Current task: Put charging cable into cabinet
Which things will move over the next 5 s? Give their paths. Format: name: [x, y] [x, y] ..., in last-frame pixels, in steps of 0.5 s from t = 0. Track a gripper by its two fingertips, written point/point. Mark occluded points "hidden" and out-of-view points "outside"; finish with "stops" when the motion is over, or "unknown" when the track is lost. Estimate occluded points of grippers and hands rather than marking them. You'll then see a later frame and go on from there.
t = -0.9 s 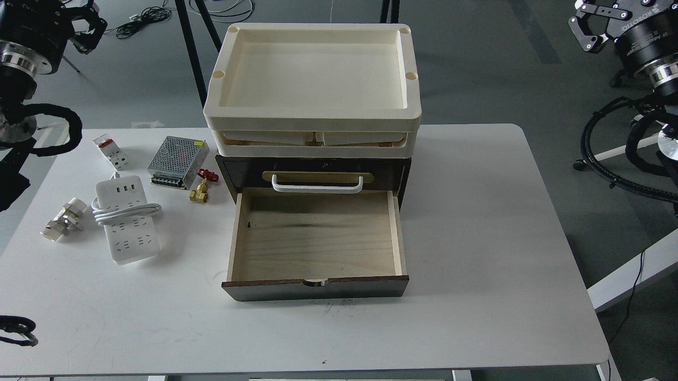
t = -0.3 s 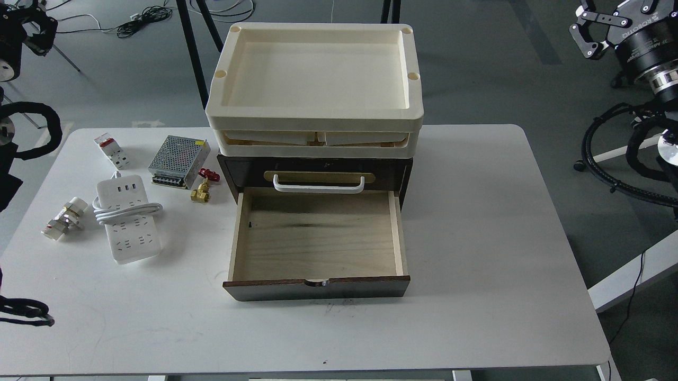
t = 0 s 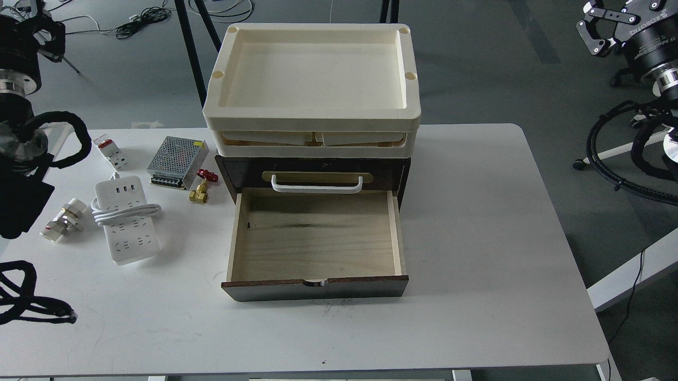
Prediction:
robot's left gripper: outside outside [93, 39]/[73, 55] [121, 202]/[85, 176] [153, 213]/[123, 187] [143, 219]/[116, 190] [141, 218]/[121, 195] [135, 214]/[116, 193] [135, 216]/[122, 200] [134, 210]/[134, 209] [139, 195]/[139, 195]
robot's right gripper: outside outside outside outside outside outside outside outside outside/[609, 2] stops

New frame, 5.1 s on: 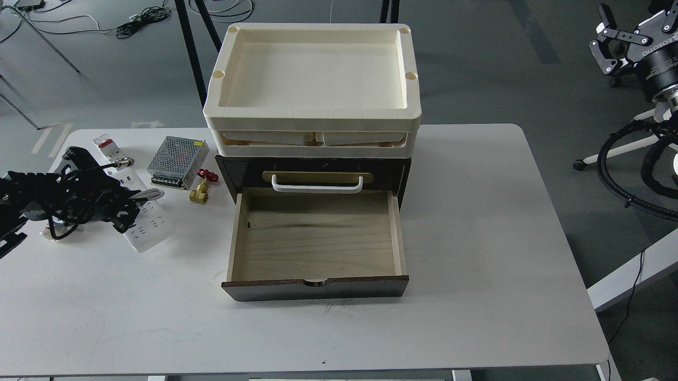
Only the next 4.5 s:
white power strip with coiled cable: [133, 210] [97, 186] [156, 221] [252, 207] [303, 200] [304, 230] [296, 224] [298, 232] [319, 236] [337, 237]
robot's left gripper: [136, 189]/[136, 189] [79, 156]/[79, 156] [142, 198]/[142, 198] [238, 178]/[238, 178] [288, 182]/[288, 182] [288, 212]/[288, 212] [279, 206]/[279, 206] [276, 207]/[264, 228] [235, 175]/[231, 206] outside
robot's right gripper: outside/[609, 4] outside/[616, 1] outside outside outside outside outside outside outside outside

